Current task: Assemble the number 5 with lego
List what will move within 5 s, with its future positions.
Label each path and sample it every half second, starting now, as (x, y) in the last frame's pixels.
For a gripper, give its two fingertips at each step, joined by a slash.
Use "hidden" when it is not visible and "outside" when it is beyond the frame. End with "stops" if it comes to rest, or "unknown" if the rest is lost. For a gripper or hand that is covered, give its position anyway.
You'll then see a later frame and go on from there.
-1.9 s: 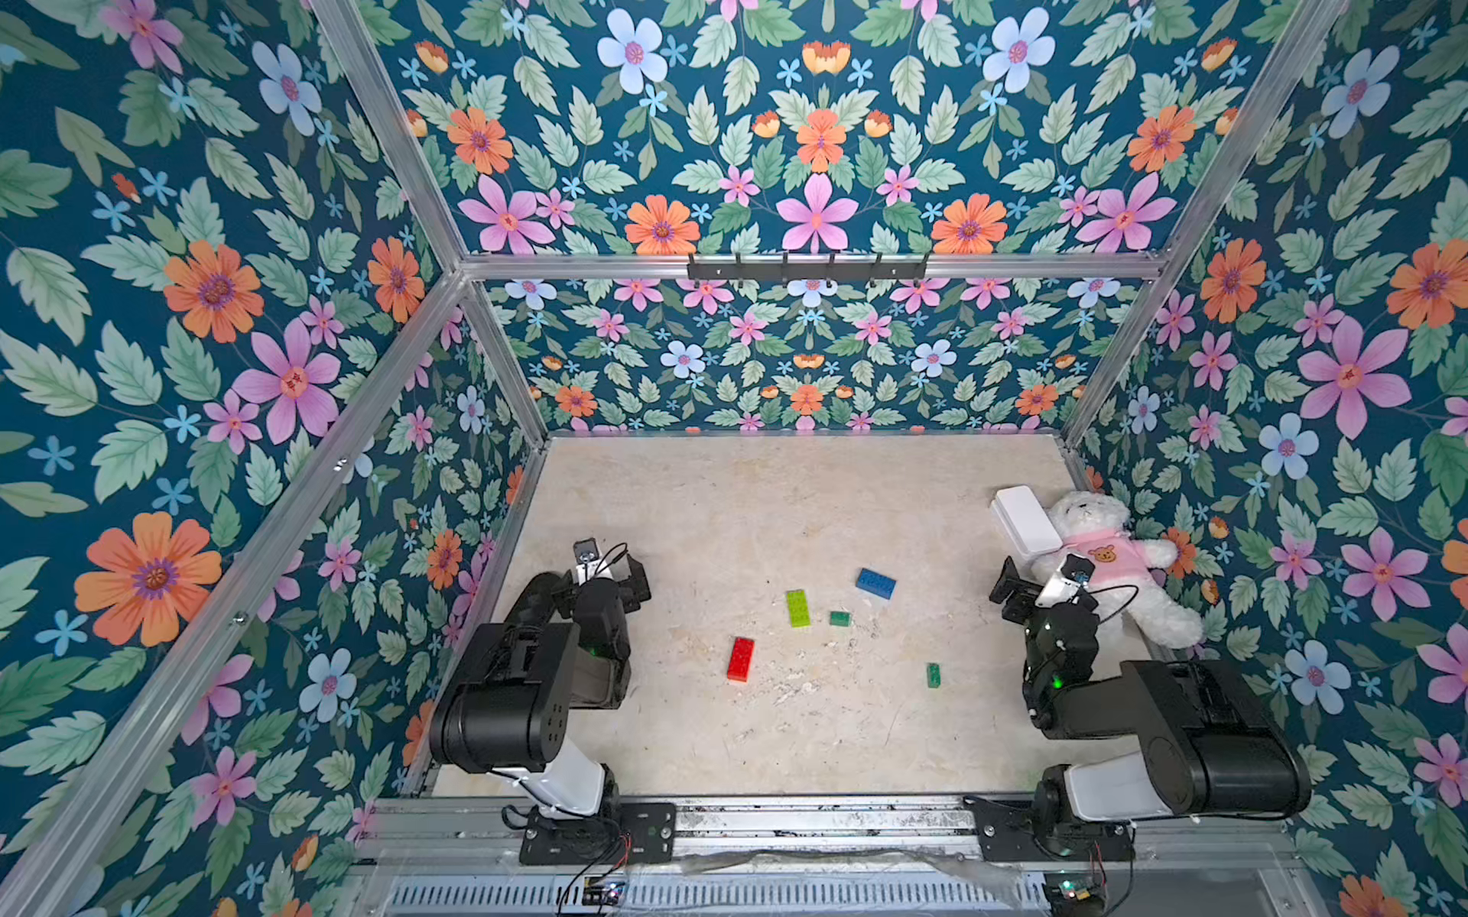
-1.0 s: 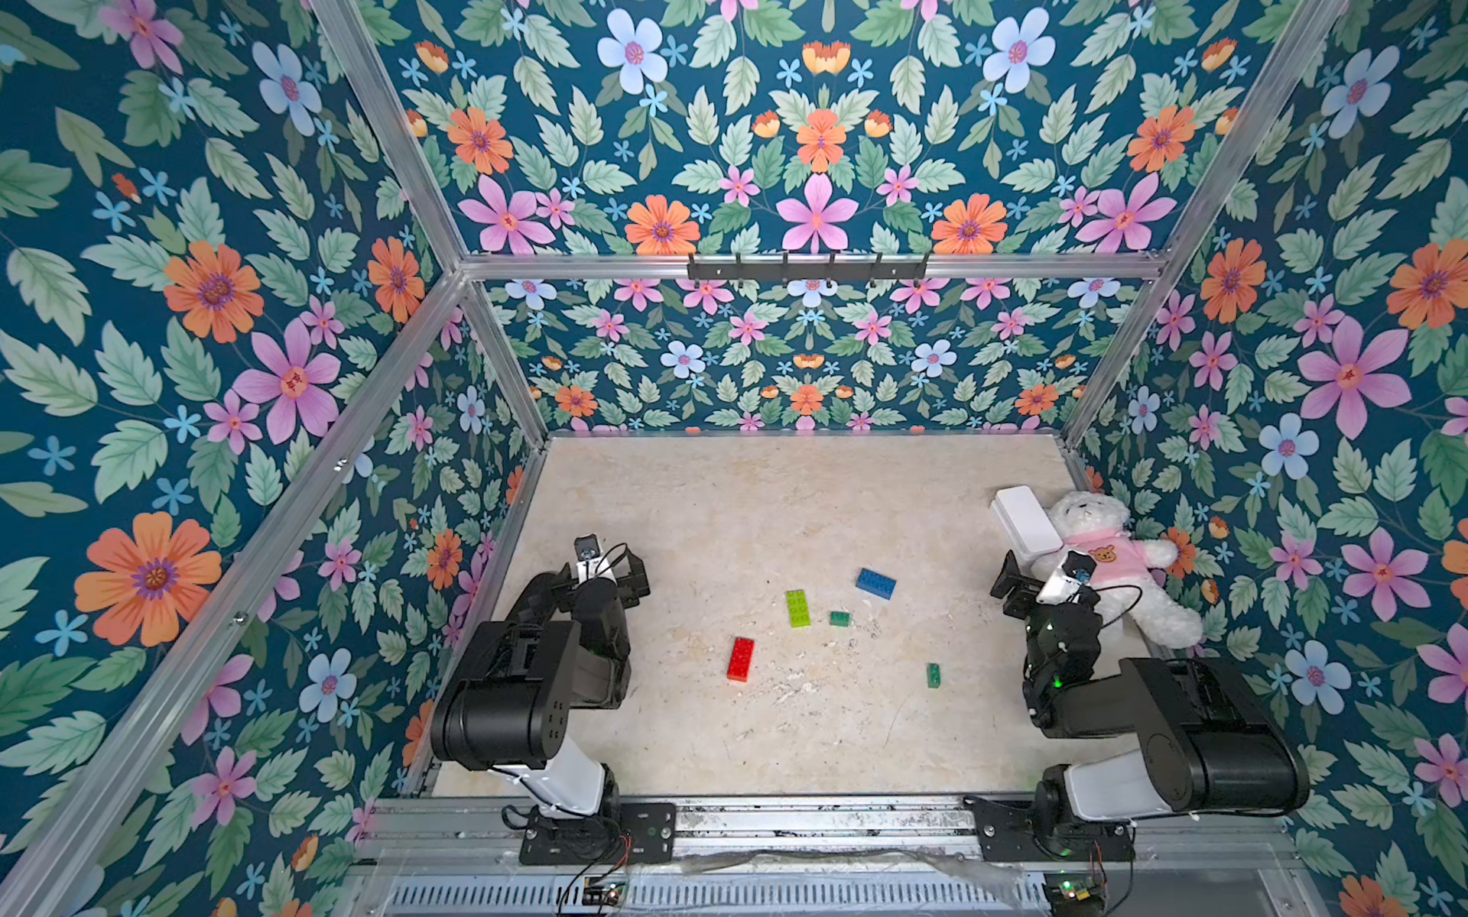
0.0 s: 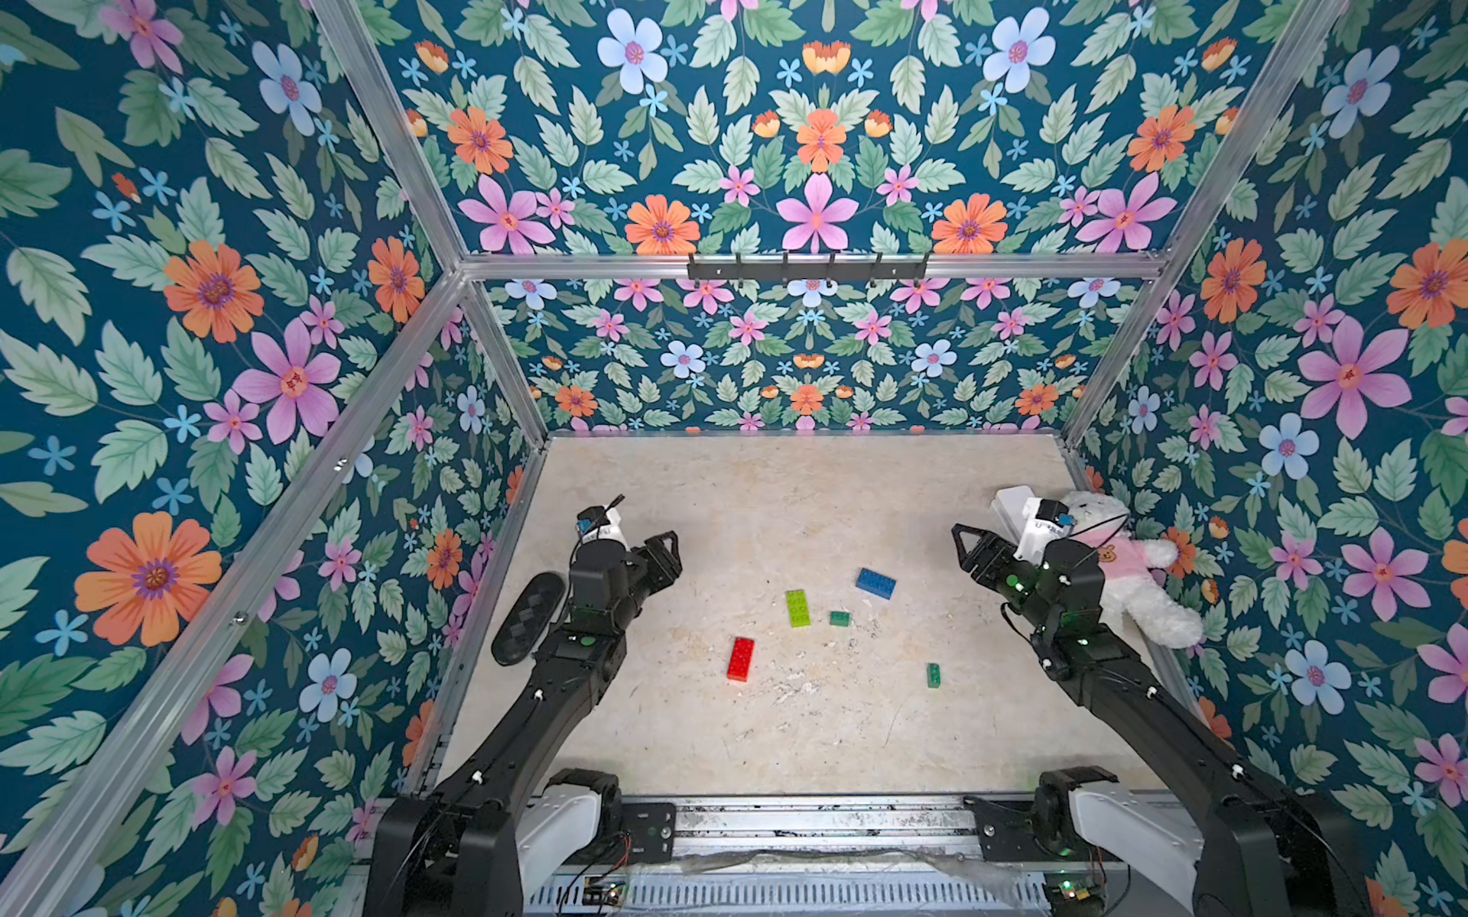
left gripper: (649, 541)/(674, 536) (713, 601)/(739, 610) (752, 614)/(773, 628) (778, 605)/(801, 621) (745, 638)/(766, 653) (713, 670)/(732, 684) (710, 674)/(727, 686) (718, 663)/(734, 679) (739, 653)/(743, 672) stops
right gripper: (961, 562)/(957, 527) (924, 617)/(915, 587) (931, 644)/(922, 617) (936, 663)/(940, 635) (931, 672)/(936, 649) (925, 681)/(932, 662) (913, 678)/(919, 660) (876, 669)/(881, 651) (807, 658)/(805, 640) (787, 656)/(782, 637) (779, 657)/(774, 640)

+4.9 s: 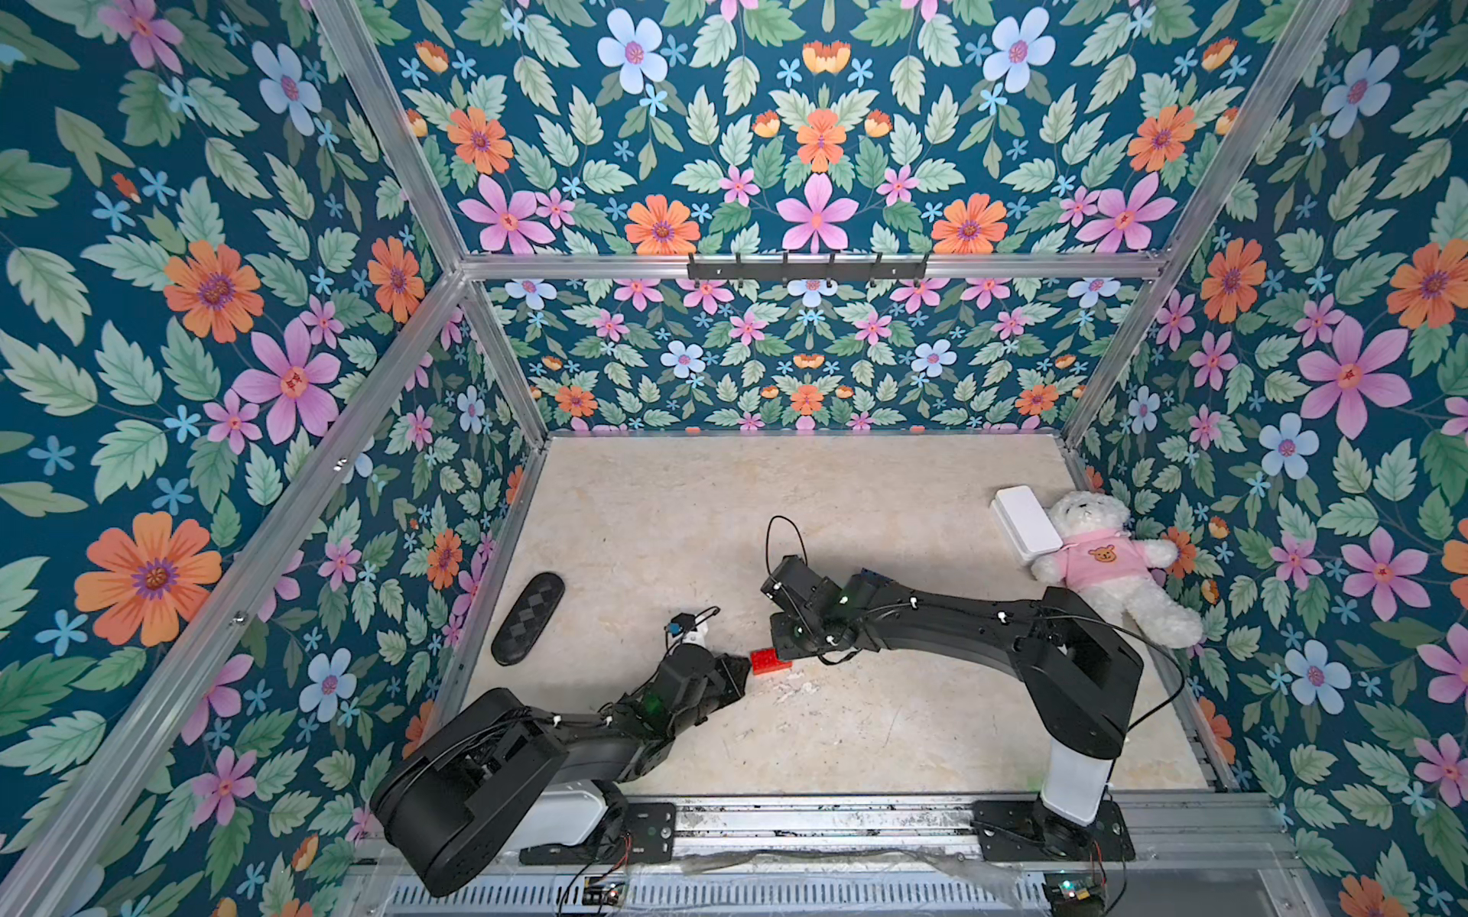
right gripper: (780, 656)/(775, 640) (778, 660)/(771, 642) (778, 663)/(771, 643) (778, 665)/(771, 644) (778, 665)/(771, 644) (781, 662)/(775, 641) (798, 646)/(794, 625) (806, 635)/(805, 613) (797, 634)/(807, 619) stops

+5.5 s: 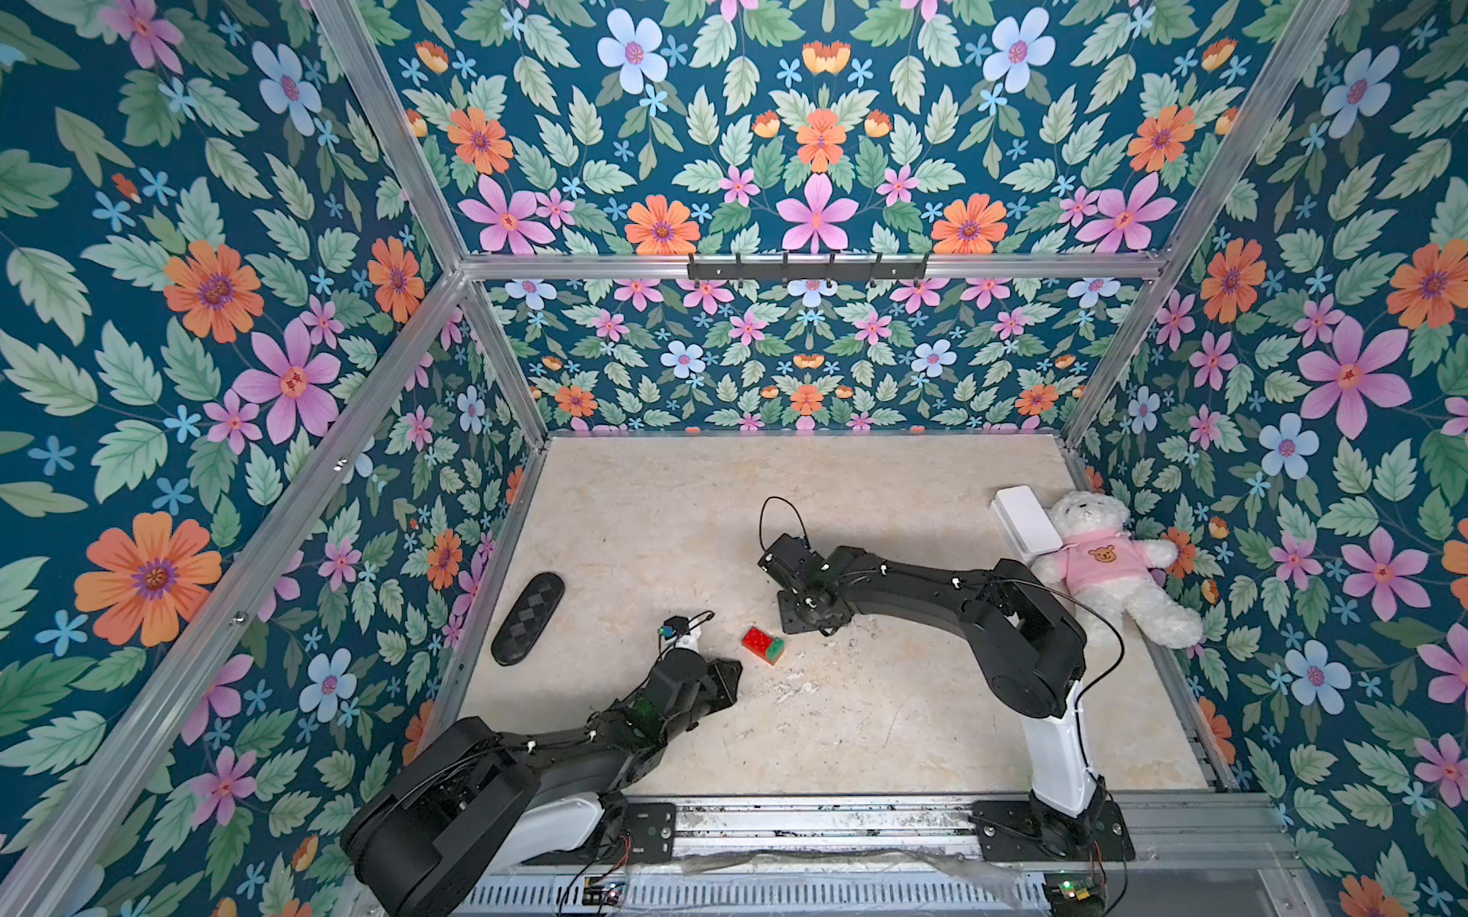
lime lego brick: hidden hidden hidden (778, 610) (770, 616) (763, 626) stops
right gripper: (787, 630)/(810, 624) (785, 629)/(808, 622) (790, 624)/(811, 618) (786, 635)/(803, 622) (777, 647)/(793, 631) (772, 654)/(788, 637) stops

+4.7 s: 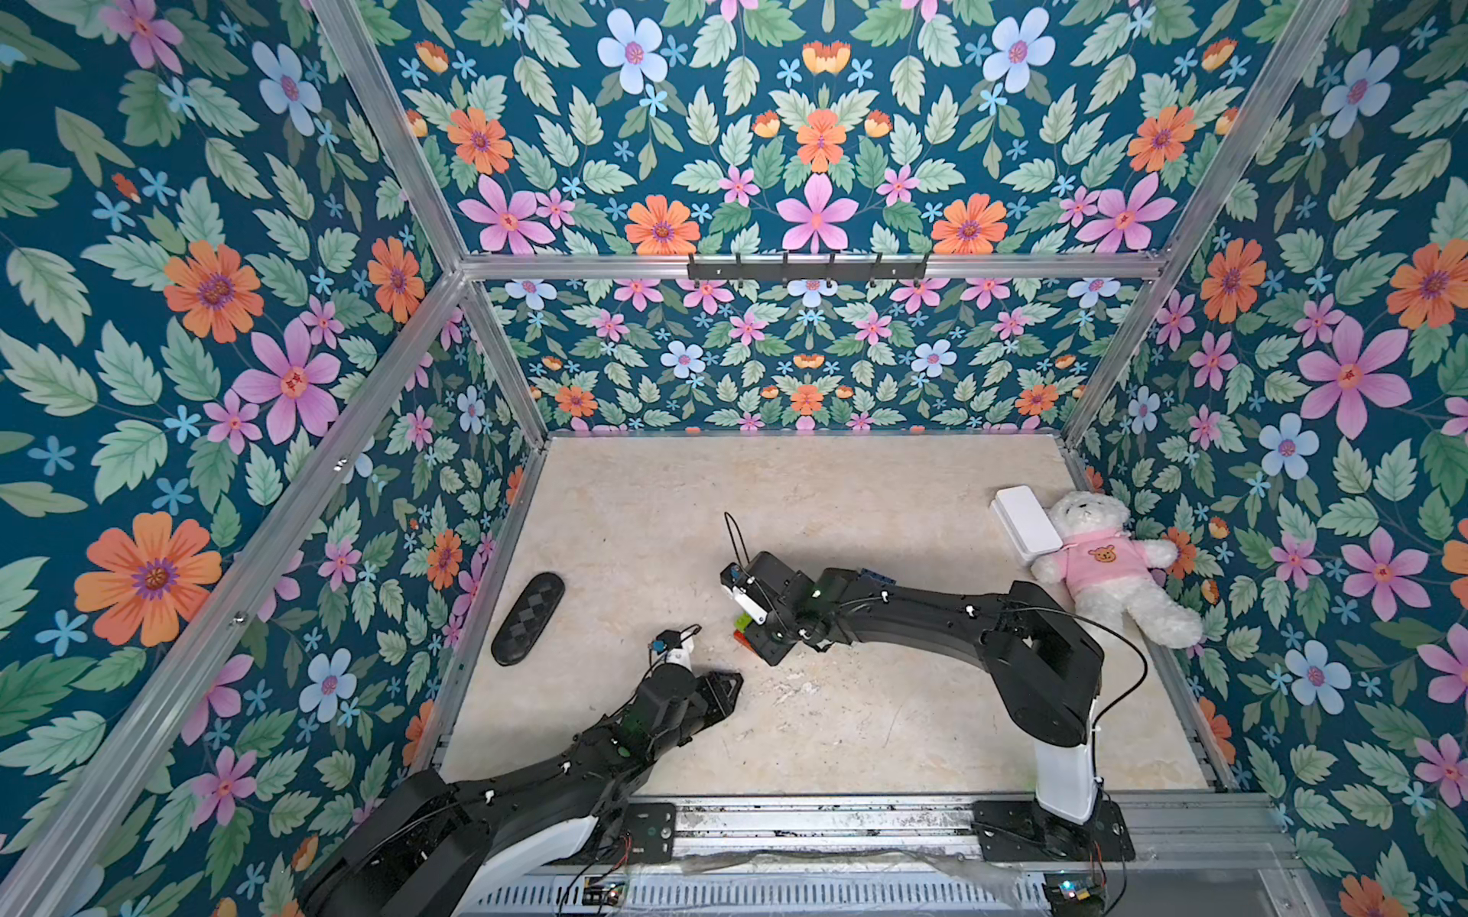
red lego brick: (752, 642) (752, 642) (750, 642) (750, 642) (758, 646) (763, 646) (764, 644) (764, 644) (771, 636) (778, 619) (778, 621)
lime lego brick: (752, 628) (752, 628) (750, 630) (750, 630) (758, 635) (763, 636) (764, 634) (764, 633) (771, 627) (778, 610) (778, 612)
left gripper: (732, 672)/(743, 681) (729, 669)/(741, 681) (729, 669)/(741, 681) (729, 669)/(741, 681) (729, 669)/(741, 681) (729, 669)/(741, 681) (732, 667)/(744, 678) (741, 656)/(752, 667) (752, 631)/(766, 644) (753, 616)/(766, 630) (736, 631)/(748, 643)
right gripper: (762, 653)/(778, 637) (764, 653)/(780, 637) (762, 653)/(778, 637) (762, 653)/(778, 637) (766, 659)/(784, 642) (770, 660)/(790, 641) (795, 650)/(800, 623) stops

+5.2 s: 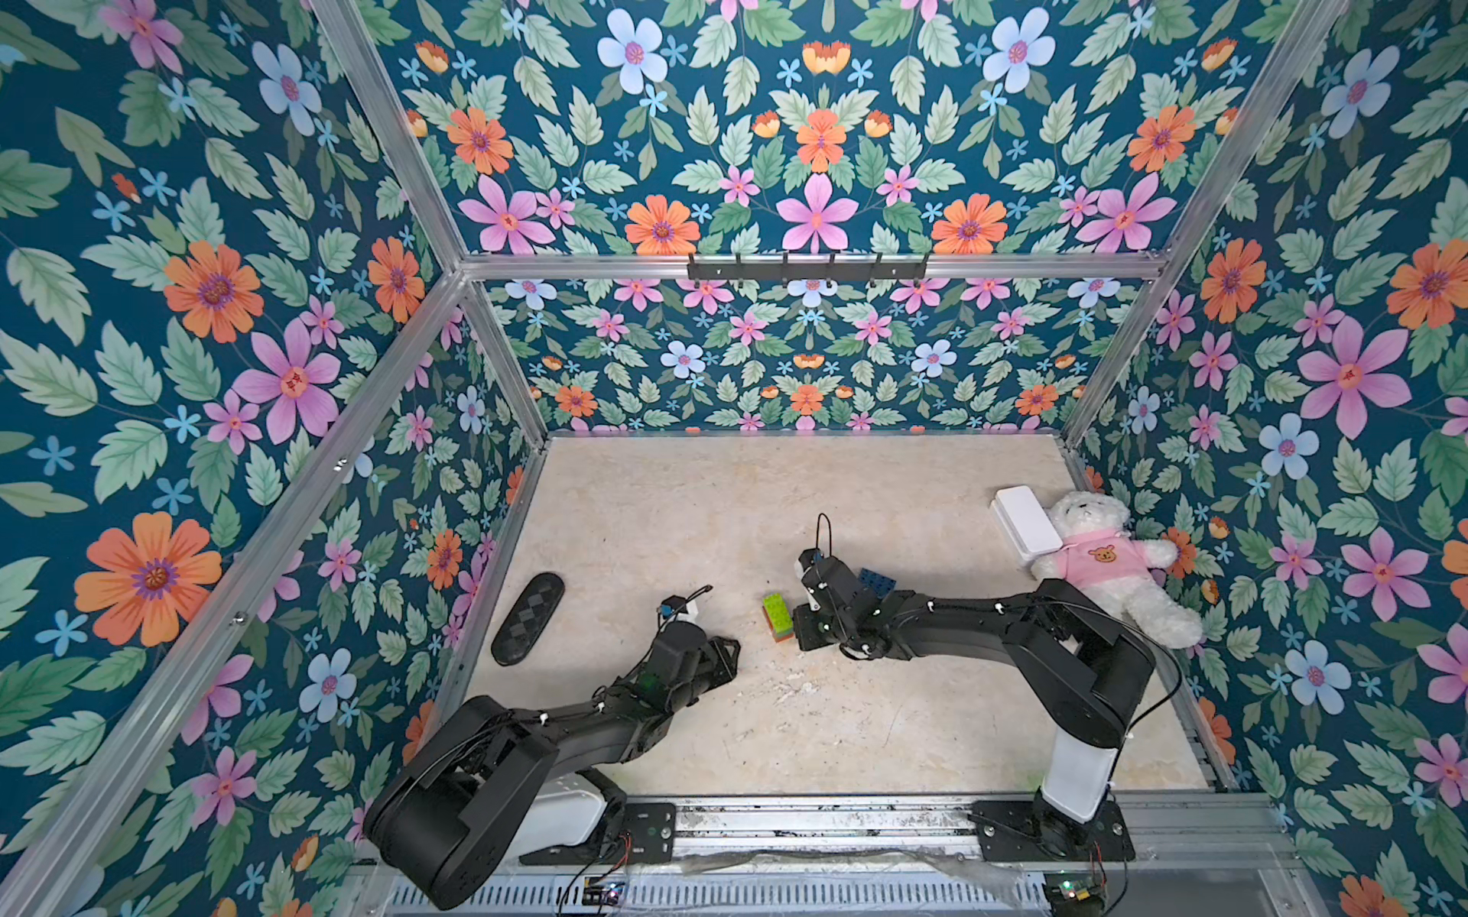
right gripper: (803, 646)/(796, 614) (782, 659)/(772, 628) (786, 665)/(772, 635) (818, 653)/(806, 622) (838, 637)/(831, 606) (841, 629)/(835, 600) (838, 635)/(829, 607) stops

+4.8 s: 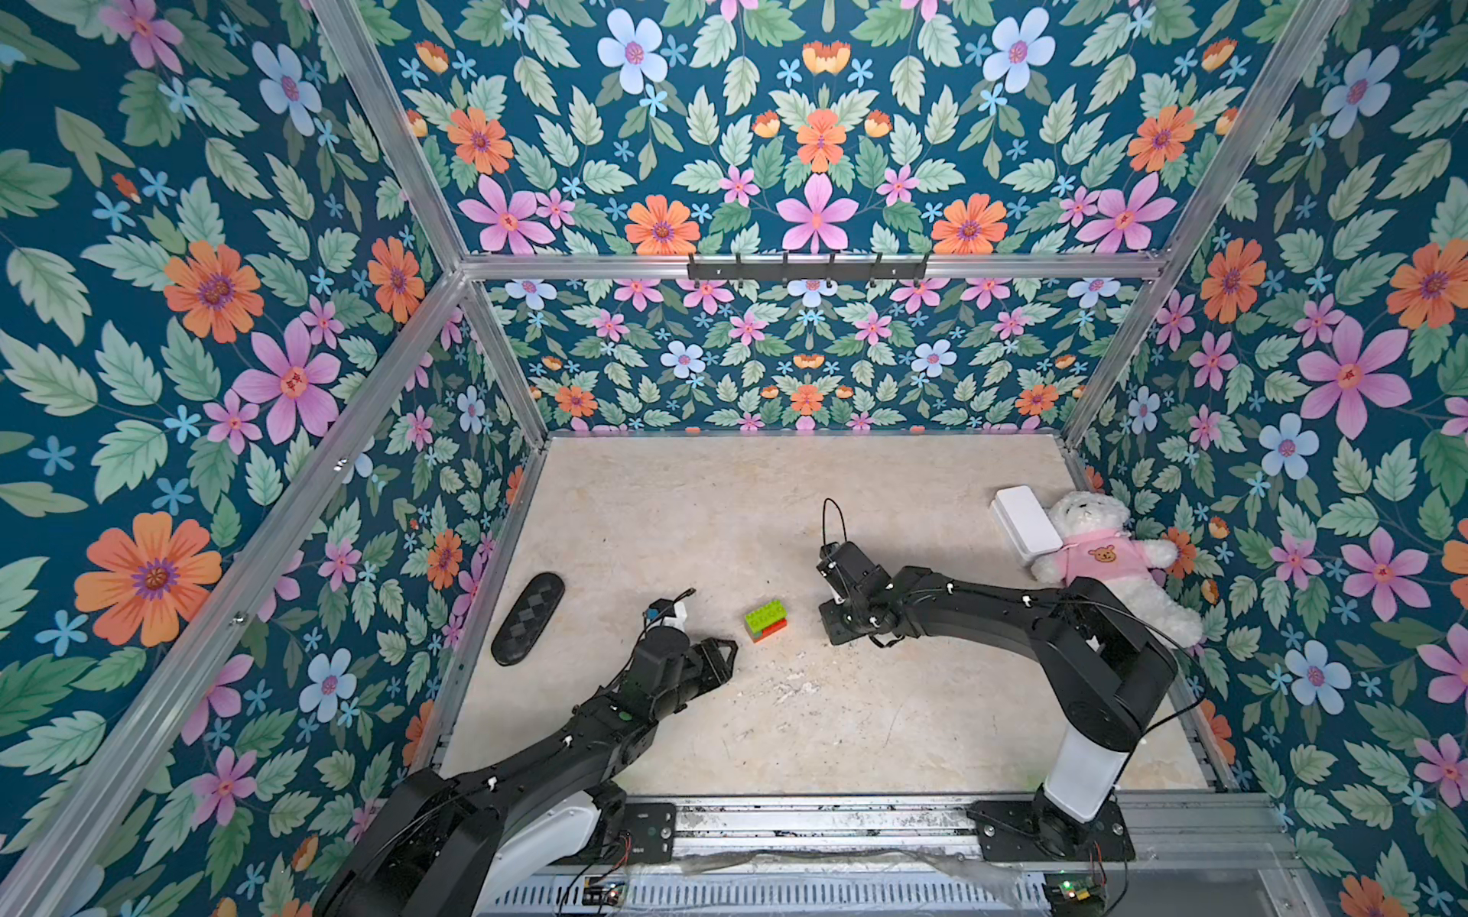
left gripper: (720, 637)/(739, 646) (729, 626)/(748, 635) (743, 614)/(757, 630) stops
right gripper: (835, 642)/(826, 614) (835, 642)/(826, 614) (834, 641)/(825, 613) (815, 625)/(806, 599) (797, 618)/(785, 593) stops

